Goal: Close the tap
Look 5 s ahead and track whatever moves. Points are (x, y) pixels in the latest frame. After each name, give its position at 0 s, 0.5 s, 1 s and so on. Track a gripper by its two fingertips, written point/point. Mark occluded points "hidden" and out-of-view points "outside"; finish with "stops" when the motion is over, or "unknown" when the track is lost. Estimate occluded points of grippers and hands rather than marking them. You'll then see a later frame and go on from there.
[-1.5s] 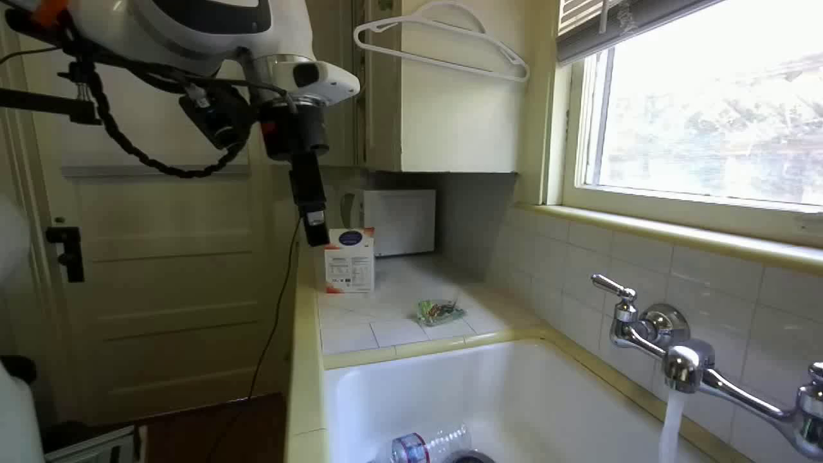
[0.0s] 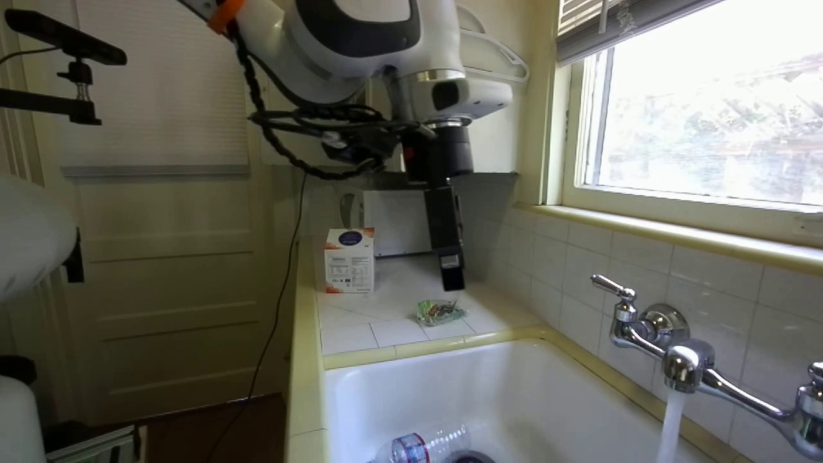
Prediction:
gripper: (456, 289)/(456, 272) (590, 279)/(576, 262) (716, 309)/(672, 284) (709, 302)/(665, 279) (764, 348)/(698, 314) (820, 426)/(785, 399) outside outside outside outside (751, 337)/(730, 326)

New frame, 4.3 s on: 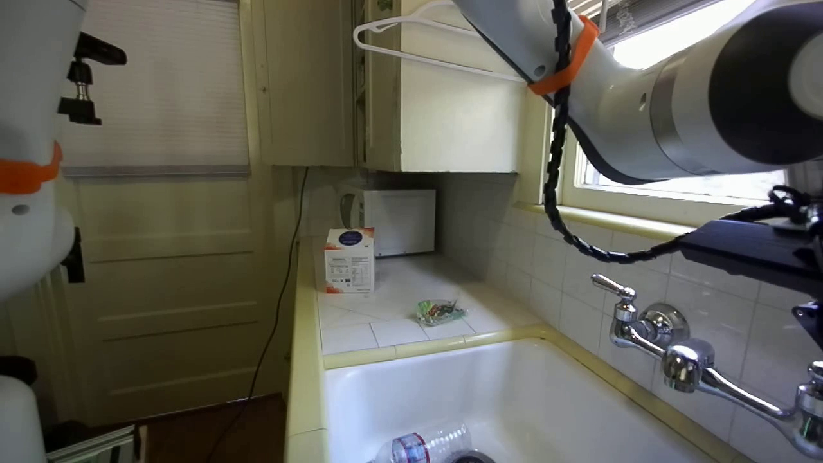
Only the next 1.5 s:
gripper: outside (806, 373)/(799, 370) (660, 264)/(626, 248) (546, 216)/(517, 206)

